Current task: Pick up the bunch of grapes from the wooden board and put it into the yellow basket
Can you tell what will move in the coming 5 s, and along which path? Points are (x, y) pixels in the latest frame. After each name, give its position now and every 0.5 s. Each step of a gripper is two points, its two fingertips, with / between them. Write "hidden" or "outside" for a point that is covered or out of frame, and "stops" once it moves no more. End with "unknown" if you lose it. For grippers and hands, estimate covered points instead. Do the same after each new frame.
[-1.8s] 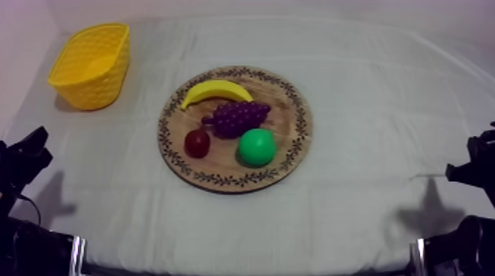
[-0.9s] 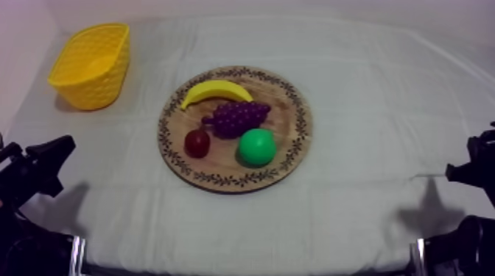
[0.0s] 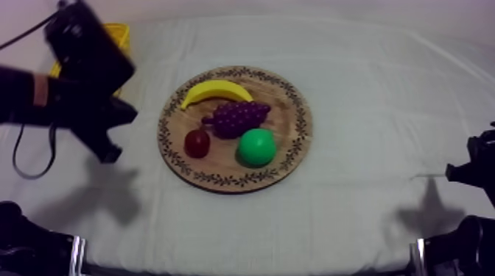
purple bunch of grapes: (237, 120) (237, 120) (237, 120) (237, 120) (237, 120) (237, 120) (237, 120) (237, 119) (237, 112) (241, 87) (235, 51)
robot's left gripper: (128, 122)/(128, 122) (183, 64)/(183, 64) (234, 52)/(234, 53) (222, 60)/(231, 80) (215, 58)/(230, 92) (216, 84)/(231, 120) (220, 99)/(236, 134) (222, 106)/(237, 138) (222, 110)/(236, 135) (224, 85)/(240, 113) (224, 47)/(244, 76)

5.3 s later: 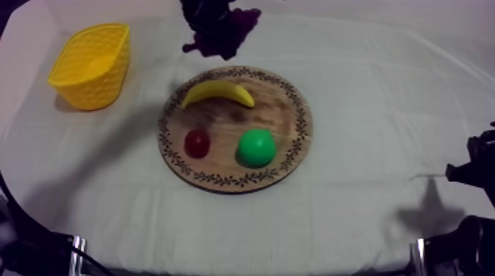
purple bunch of grapes: (224, 34) (145, 22) (66, 11) (75, 30) (84, 49) (88, 62) (93, 68) stops
robot's left gripper: (205, 35)/(227, 59) (134, 13)/(160, 24) (58, 23)/(84, 24) (61, 35)/(87, 36) (76, 58)/(100, 59) (76, 67)/(104, 67) (68, 60)/(102, 57) (65, 46)/(87, 44) (52, 52)/(65, 51) (47, 79)/(50, 79) (53, 130)/(53, 130)

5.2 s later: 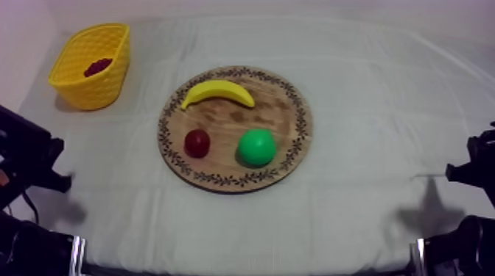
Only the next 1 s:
robot's left gripper: (60, 150)/(61, 150) (55, 141)/(55, 141) (54, 139)/(54, 139)

